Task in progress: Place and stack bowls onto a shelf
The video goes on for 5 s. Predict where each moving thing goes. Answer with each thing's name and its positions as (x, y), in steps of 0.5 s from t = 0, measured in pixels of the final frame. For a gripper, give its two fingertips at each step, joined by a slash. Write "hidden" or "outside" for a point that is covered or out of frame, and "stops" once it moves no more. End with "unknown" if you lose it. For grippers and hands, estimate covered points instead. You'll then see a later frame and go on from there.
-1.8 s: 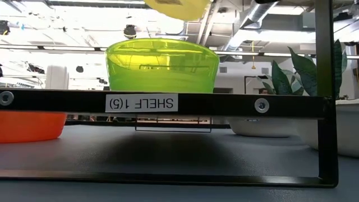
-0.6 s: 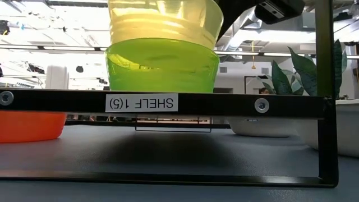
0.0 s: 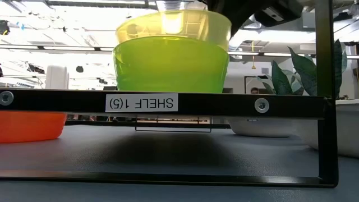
yellow translucent bowl: (173, 50) (160, 58) stops
green translucent bowl: (171, 67) (160, 66) stops
orange translucent bowl: (27, 121) (27, 121) (27, 121) (27, 121) (27, 121) (45, 102) (68, 79) (119, 22) (137, 23) (140, 21) (142, 19)
robot's left gripper: outside outside (88, 13)/outside (54, 77)/(54, 68) (32, 105)/(30, 98) (15, 119)/(13, 116) (48, 98)/(49, 98) (109, 27)/(109, 27) (127, 25)/(127, 25) (132, 20)/(132, 20) (134, 20)/(134, 20)
robot's right gripper: (203, 51)/(208, 54) (185, 45)/(198, 54) (195, 5)/(212, 21) outside outside/(251, 11) outside/(252, 10) outside/(234, 11) outside/(172, 0) outside/(169, 4) (166, 9)/(174, 15) (161, 6)/(174, 15)

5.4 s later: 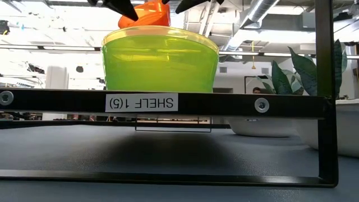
yellow translucent bowl: (160, 60) (160, 60) (160, 60) (160, 60) (160, 60) (160, 60) (161, 57) (168, 56) (174, 56) stops
green translucent bowl: (160, 66) (160, 66) (160, 66) (160, 66) (160, 66) (160, 66) (161, 64) (168, 63) (174, 63) stops
orange translucent bowl: (145, 17) (153, 15) (160, 11) (169, 4) (171, 2) (162, 24) (165, 32) (170, 39) (174, 46) stops
robot's left gripper: (137, 19)/(137, 19) (147, 10)/(147, 10) (151, 4)/(152, 3) outside outside (108, 5)/outside (107, 6)/outside (94, 13)/(89, 2) (59, 31)/(44, 18) outside outside
robot's right gripper: (161, 8)/(174, 18) (166, 18)/(173, 23) (175, 26)/(175, 26) (177, 10)/(178, 10) (184, 19)/(185, 20) (174, 49)/(175, 49) (182, 64)/(183, 65) (179, 58)/(189, 68) (163, 17)/(183, 44) (176, 0)/(195, 28) (183, 7)/(202, 33)

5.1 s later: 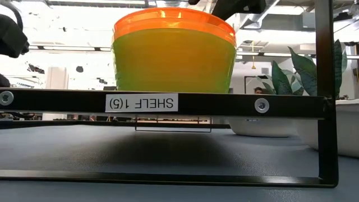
purple translucent bowl: hidden hidden (24, 51) (79, 34) (116, 23) (126, 22) (136, 21) (139, 17) (142, 17) (144, 9) (165, 3)
robot's left gripper: outside outside (20, 61)/(20, 61) (97, 19)/(97, 19) (111, 21)/(111, 21) (117, 24)/(117, 24) (126, 20)/(126, 20) (132, 13)/(132, 13) (134, 12)/(134, 12) outside outside
robot's right gripper: (183, 6)/(202, 32) (183, 6)/(202, 32) (175, 13)/(195, 36) (138, 2)/(156, 24) outside/(161, 8) (147, 4)/(162, 16) (151, 11)/(165, 21) (151, 12)/(163, 21) (160, 21)/(161, 21) (160, 20)/(160, 21) (190, 3)/(191, 3)

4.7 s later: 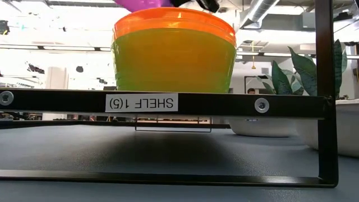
purple translucent bowl: (146, 3) (178, 3) (187, 13) (182, 20) (181, 21) (182, 21) (178, 25) (174, 30) (172, 33) stops
robot's right gripper: (159, 14)/(160, 14) (206, 7)/(206, 8) (203, 33)/(204, 33) (197, 40)/(198, 41) (196, 40)/(197, 41) (196, 39)/(197, 40) (192, 49)/(193, 50) (189, 44)/(193, 49) (192, 20)/(205, 42) (256, 44)/(262, 47) (269, 103)/(269, 101)

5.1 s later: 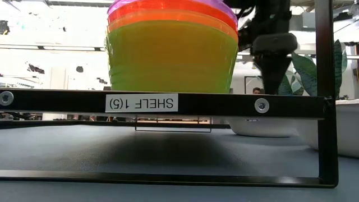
white paper bowl: (264, 121) (264, 121) (264, 121) (264, 121) (264, 121) (263, 121) (259, 121) (256, 121) (255, 121) stops
robot's right gripper: (265, 105)/(265, 103) (249, 112)/(249, 112) (247, 112)/(246, 112) (247, 115)/(247, 115) (251, 121)/(250, 120) (251, 121)/(251, 120) (257, 120)/(257, 120) (267, 113)/(263, 114) (265, 126)/(261, 123) (261, 126)/(259, 124) (261, 123)/(260, 123)

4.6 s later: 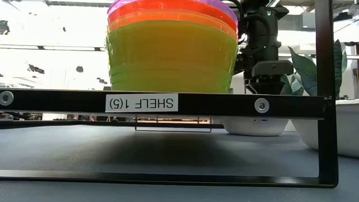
white paper bowl: (255, 121) (253, 118) (247, 112) (256, 104) (252, 97) (244, 77) (236, 57) (224, 41) (216, 32) (213, 28) (209, 24)
robot's left gripper: outside outside outside outside outside outside (164, 2)/outside (170, 3)/outside (170, 4)/outside stops
robot's right gripper: (261, 125)/(259, 124) (259, 120)/(258, 120) (251, 100)/(251, 101) (260, 87)/(259, 88) (249, 76)/(249, 77) (235, 42)/(235, 43) (229, 22)/(229, 23) outside/(223, 1) outside outside outside

